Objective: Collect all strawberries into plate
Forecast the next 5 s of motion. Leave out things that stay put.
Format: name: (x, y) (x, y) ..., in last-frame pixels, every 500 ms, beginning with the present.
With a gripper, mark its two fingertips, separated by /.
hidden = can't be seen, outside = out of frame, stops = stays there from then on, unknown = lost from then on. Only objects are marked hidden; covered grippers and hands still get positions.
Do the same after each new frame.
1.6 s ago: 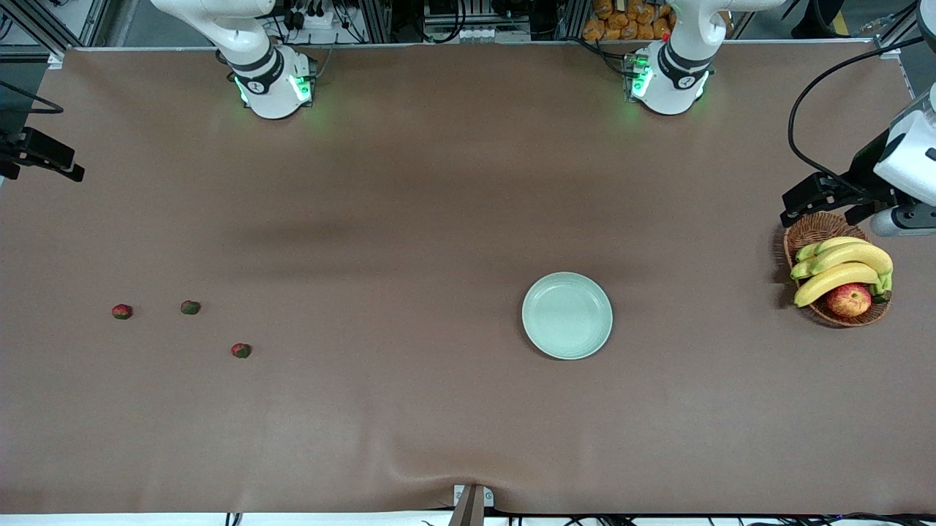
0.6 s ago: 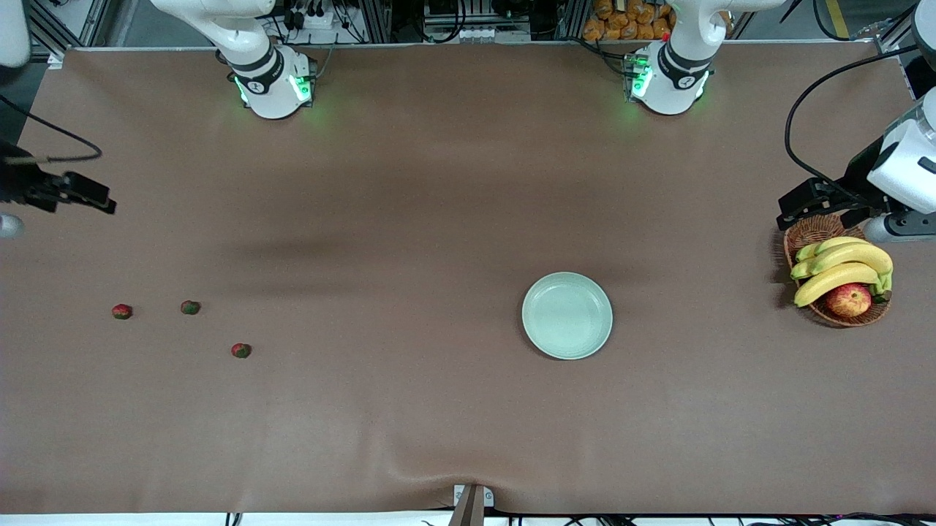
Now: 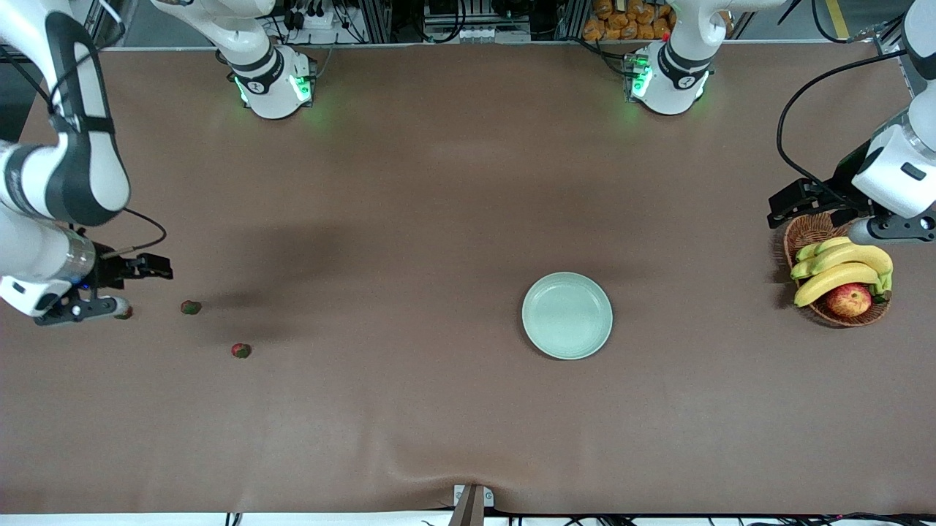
strawberry: (190, 307) (190, 307) (190, 307) (190, 307) hidden (195, 310) (216, 323) hidden hidden hidden hidden
robot's left gripper: (772, 224)/(830, 222) (769, 224)/(827, 223) (767, 226)/(824, 225) (765, 228)/(822, 226) (762, 229)/(819, 228) (761, 229)/(818, 228) (758, 231)/(814, 230) (752, 232)/(808, 232) (738, 236)/(792, 236) stops
robot's right gripper: (124, 285)/(169, 275) (139, 317)/(178, 295) (153, 320)/(186, 294) (166, 318)/(196, 291) (179, 312)/(194, 299) (185, 315)/(195, 305) (228, 332)/(238, 320) (340, 316)/(351, 305) (399, 308)/(411, 300) (442, 302)/(455, 297) (463, 301)/(475, 296)

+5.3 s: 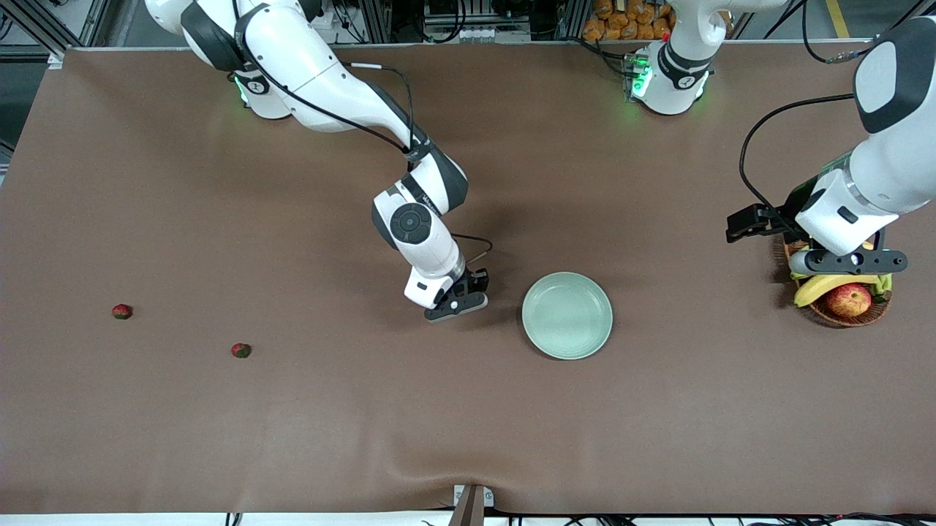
robot's left gripper: (730, 238)/(783, 239) (711, 239)/(762, 241) (644, 261)/(693, 261) (576, 285)/(622, 281) (510, 304)/(552, 299) (477, 308)/(518, 307) (454, 299)/(491, 301) (452, 297)/(483, 300) (458, 300)/(479, 303) (458, 304)/(471, 306) (507, 321)/(520, 323)
robot's right gripper: (460, 302)/(476, 297) (448, 309)/(484, 298) (423, 314)/(462, 304) (358, 319)/(402, 312) (288, 316)/(333, 311) (262, 307)/(309, 303) (219, 313)/(265, 309) (206, 315)/(253, 310) (206, 315)/(253, 309) (195, 315)/(241, 312) (175, 338)/(220, 334)

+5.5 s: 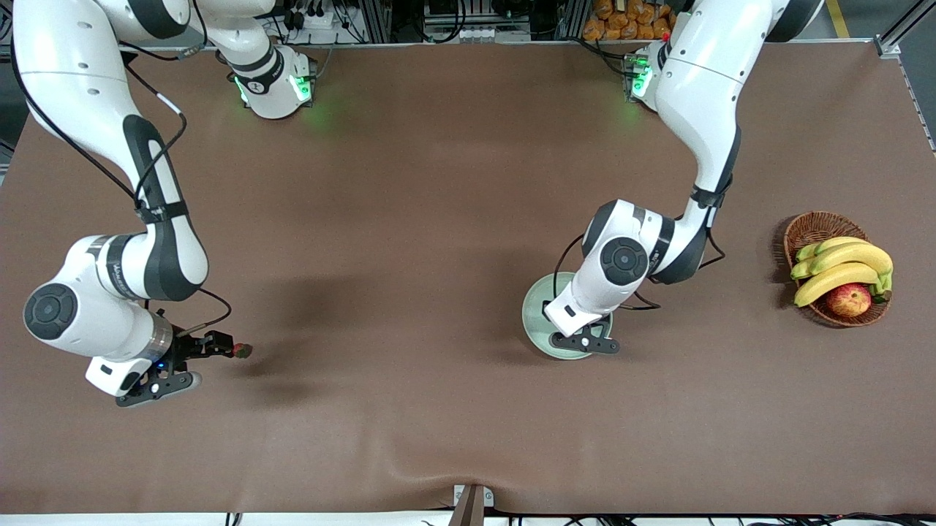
strawberry: (241, 351) (241, 351) hidden hidden hidden hidden hidden hidden hidden hidden (453, 313)
robot's left gripper: (557, 323)/(570, 324) (567, 320)/(581, 322) (558, 319)/(596, 324) (559, 321)/(599, 326) (559, 322)/(600, 327) (560, 323)/(602, 329) (560, 323)/(601, 328) (559, 323)/(601, 329) (559, 323)/(601, 329) (556, 321)/(597, 327) (545, 320)/(587, 326)
robot's right gripper: (186, 367)/(228, 353) (208, 363)/(244, 342) (219, 361)/(253, 340) (233, 354)/(247, 346) (239, 352)/(250, 345) (274, 347)/(285, 338) (346, 329)/(358, 321) (414, 315)/(426, 310) (445, 310)/(457, 306) (445, 315)/(461, 311) (409, 332)/(448, 324)

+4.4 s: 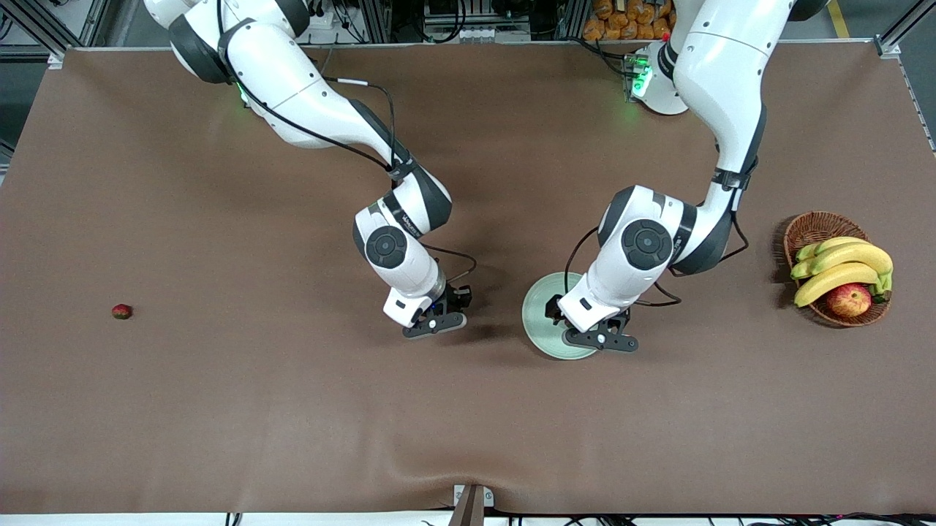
strawberry: (121, 311) (121, 311) (121, 311) hidden hidden (122, 311) (123, 311) (124, 311) (127, 319) (131, 326) (186, 331)
robot's left gripper: (556, 321)/(597, 327) (551, 321)/(593, 327) (503, 308)/(544, 313) (464, 308)/(504, 316) (446, 310)/(483, 320) (437, 311)/(468, 321) (434, 310)/(458, 319) (435, 308)/(457, 318) (440, 313)/(452, 318) (455, 325)/(468, 330) (498, 323)/(511, 327)
robot's right gripper: (447, 314)/(460, 311) (421, 328)/(459, 320) (279, 346)/(320, 348) (165, 342)/(205, 350) (95, 328)/(135, 328) (98, 313)/(137, 307) (100, 309)/(137, 302) (119, 307)/(131, 305) (112, 316)/(124, 313) (125, 325)/(139, 319) (181, 330)/(193, 323)

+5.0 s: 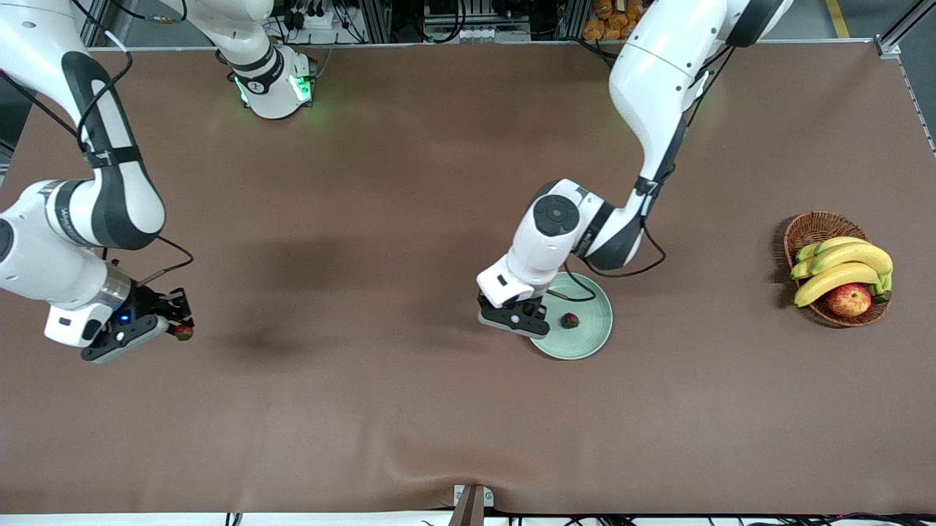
strawberry: (183, 332) (268, 324) (357, 300) hidden hidden hidden hidden (450, 310) stops
robot's left gripper: (496, 323)/(509, 327) (544, 318)/(556, 322) (548, 316)/(562, 320) (538, 315)/(578, 326) (554, 320)/(595, 330) (540, 318)/(582, 328) (523, 315)/(565, 324) (488, 311)/(529, 319) (450, 310)/(488, 320) (431, 303)/(461, 314) (435, 304)/(460, 315)
robot's right gripper: (178, 330)/(191, 323) (262, 323)/(275, 317) (350, 296)/(362, 291) (413, 286)/(425, 282) (450, 290)/(461, 287) (451, 302)/(465, 298) (413, 318)/(452, 309) (284, 321)/(329, 316) (139, 269)/(191, 265) (62, 208)/(119, 205) (67, 200)/(122, 201)

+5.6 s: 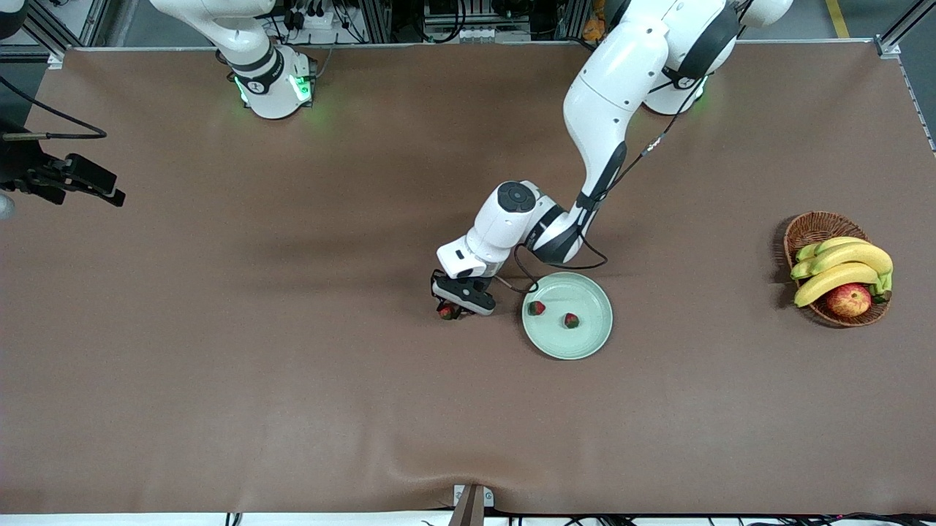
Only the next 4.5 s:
strawberry: (448, 311) (447, 313) (446, 315) (446, 316) hidden hidden hidden (547, 321) stops
robot's left gripper: (438, 308)/(454, 315) (439, 309)/(450, 314) (439, 310)/(449, 315) (442, 315)/(453, 320) (480, 321)/(492, 325) (553, 328)/(565, 333) (543, 317)/(574, 330) (561, 332)/(602, 345) (606, 355)/(650, 365) (655, 375)/(701, 380)
robot's right gripper: (67, 199)/(121, 201) (66, 199)/(121, 201) (66, 199)/(121, 200) (67, 199)/(121, 200) (66, 200)/(121, 199) (59, 201)/(117, 199) (53, 196)/(112, 194) (48, 195)/(108, 194) (48, 194)/(107, 193) (42, 188)/(101, 187)

